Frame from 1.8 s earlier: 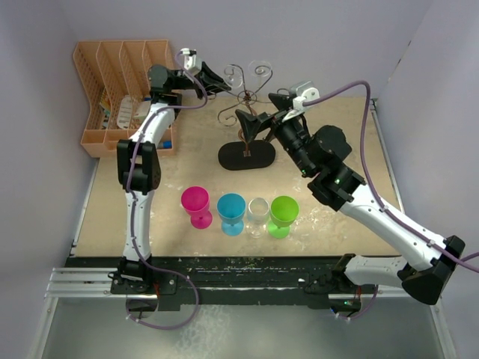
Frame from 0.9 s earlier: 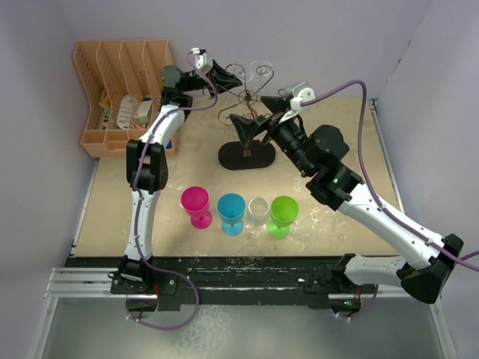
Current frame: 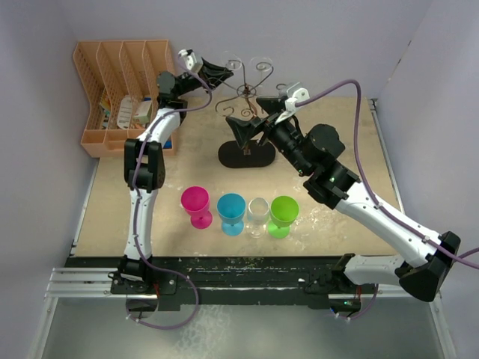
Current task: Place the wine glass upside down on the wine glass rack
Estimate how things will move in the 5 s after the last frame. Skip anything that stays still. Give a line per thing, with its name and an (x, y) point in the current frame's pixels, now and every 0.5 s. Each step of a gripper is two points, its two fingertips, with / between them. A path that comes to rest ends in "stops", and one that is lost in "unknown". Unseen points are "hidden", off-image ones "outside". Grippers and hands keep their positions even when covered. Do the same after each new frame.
pink wine glass: (197, 206) (197, 206) (197, 206) (197, 206) (197, 206) (195, 204) (190, 198) (185, 192) (170, 168) (192, 110) (223, 70)
clear flute glass: (230, 86) (228, 92) (225, 95) stops
robot's left gripper: (232, 71)/(232, 72) (230, 70)/(234, 83) (221, 70)/(228, 93) (206, 74)/(217, 97) (165, 95)/(183, 116) (160, 160)/(175, 181) (180, 179)/(191, 198) (187, 187)/(188, 187) (161, 150)/(161, 150) (157, 83)/(157, 83) (201, 91)/(201, 91)
robot's right gripper: (228, 116)/(256, 98) (228, 115)/(256, 98) (232, 115)/(260, 97) (236, 113)/(265, 95) (234, 120)/(262, 102) (252, 154)/(277, 135) (250, 180)/(270, 158) (232, 162)/(252, 138) (258, 124)/(287, 111) (274, 89)/(291, 87) (280, 81)/(285, 71)

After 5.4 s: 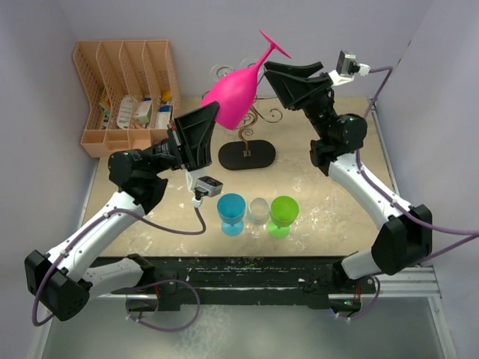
pink wine glass: (239, 85) (246, 89) (247, 91) (258, 81) (287, 53) (325, 62) (317, 81) (312, 87) (302, 92) (283, 97) (276, 99)
robot's left gripper: (219, 105)/(219, 105) (228, 107)/(228, 107) (231, 110)/(231, 110) (231, 112)/(235, 111) (225, 107)/(232, 104) (161, 50)/(182, 83) (125, 97)/(148, 131) (124, 111)/(145, 145) (133, 116)/(153, 149) stops
robot's right gripper: (266, 71)/(266, 63) (270, 77)/(265, 64) (260, 70)/(259, 67) (258, 69)/(258, 68) (299, 28)/(299, 27) (333, 39)/(334, 38) (323, 61)/(324, 61) (314, 73)/(315, 73) (307, 69)/(308, 69) (279, 84)/(279, 83) (274, 87)/(274, 86)

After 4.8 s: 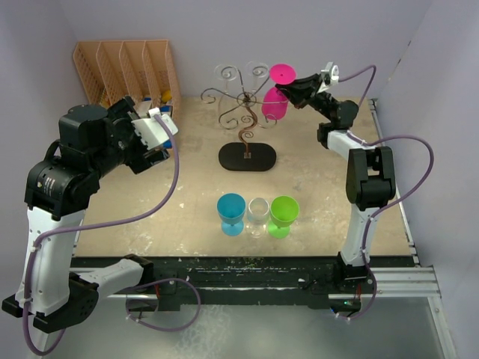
pink wine glass: (276, 95) (275, 107) (276, 117) (279, 122) stops
clear flute glass: (227, 96) (233, 94) stops
clear flute glass: (256, 91) (262, 93) (265, 95) stops
robot's left gripper: (131, 114)/(153, 146) (130, 114)/(153, 146) (131, 115)/(153, 147) (131, 116)/(153, 147) (133, 117)/(155, 149) (134, 120)/(155, 151) (153, 142)/(167, 175) (165, 164)/(175, 195) (170, 176)/(182, 205) (186, 189)/(194, 213) (206, 180)/(217, 203)
robot's right gripper: (276, 83)/(276, 83) (272, 93)/(272, 92) (273, 105)/(273, 105) (276, 111)/(277, 110) (283, 111)/(283, 111) (285, 109)/(285, 108) (280, 116)/(289, 97) (300, 128)/(320, 110) (316, 147)/(341, 142) (294, 179)/(311, 177) (292, 171)/(307, 166)

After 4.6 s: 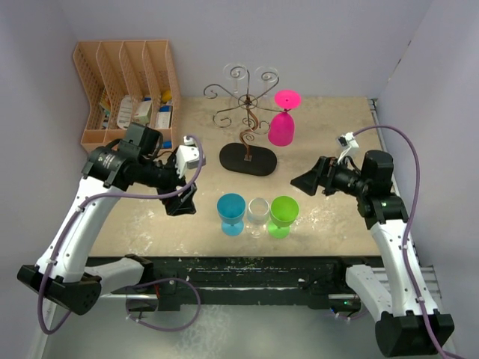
blue wine glass: (231, 212) (231, 212) (231, 213) (230, 215) (220, 216) (225, 169) (243, 108) (262, 68) (260, 76) (259, 84) (259, 87)
robot's left gripper: (188, 187)/(197, 211) (208, 178)/(218, 201) (220, 181)/(229, 201) (225, 203)/(226, 207) (216, 201)/(216, 201) (204, 159)/(204, 159) (228, 79)/(228, 79) (234, 91)/(234, 91) (230, 97)/(230, 97) (237, 104)/(237, 104) (236, 104)/(236, 104)
robot's right gripper: (292, 180)/(308, 178) (293, 169)/(307, 165) (294, 168)/(309, 164) (295, 164)/(311, 159) (302, 152)/(321, 148) (334, 121)/(361, 119) (326, 108)/(337, 103) (294, 77)/(293, 68) (289, 64)/(285, 54) (278, 58)/(274, 51) (273, 57)/(271, 54)

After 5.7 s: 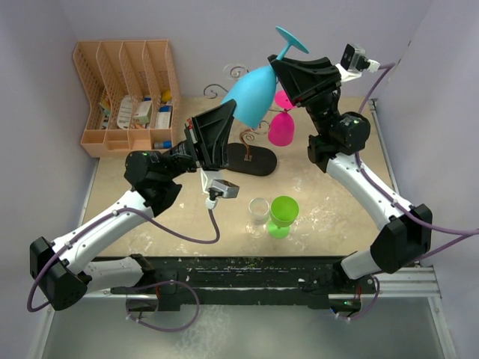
blue wine glass: (257, 86) (258, 82) (284, 74) (300, 122) (291, 136) (278, 136) (274, 135) (270, 136) (263, 139) (258, 142) (257, 143)
robot's left gripper: (237, 104)/(237, 104) (235, 103)/(242, 106) (205, 73)/(222, 97) (126, 86)/(153, 118) (128, 114)/(149, 146) (128, 127)/(148, 159) (140, 139)/(156, 170) (145, 140)/(159, 171) (145, 138)/(160, 170) stops
robot's right gripper: (272, 59)/(271, 56) (275, 51)/(275, 50) (307, 33)/(308, 32) (310, 110)/(311, 110) (294, 120)/(295, 119) (272, 121)/(273, 120) (271, 120)/(272, 119) (264, 125)/(264, 124) (259, 127)/(259, 126) (254, 132)/(254, 132) (256, 130)/(256, 130)

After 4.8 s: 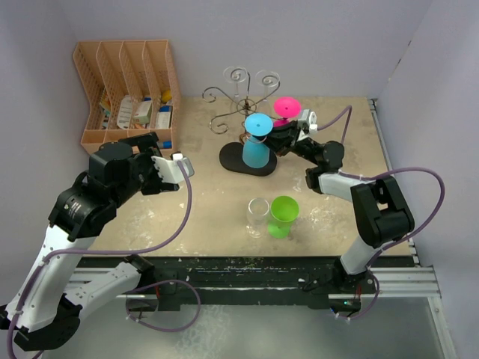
robot's left gripper: (148, 137)/(162, 168) (149, 133)/(164, 164) (177, 123)/(191, 155) (199, 120)/(212, 149) (203, 108)/(218, 136) (204, 103)/(219, 132) (205, 103)/(220, 132) (202, 108)/(217, 136) (189, 126)/(204, 156) (190, 149)/(201, 179) (178, 156)/(194, 184)
robot's right gripper: (255, 132)/(255, 131) (255, 130)/(256, 130) (254, 128)/(255, 127) (255, 128)/(255, 128) (254, 129)/(255, 128) (251, 132)/(251, 131) (255, 135)/(256, 134) (258, 132)/(259, 128) (255, 139)/(266, 119) (268, 153)/(286, 125) (296, 150)/(323, 135)

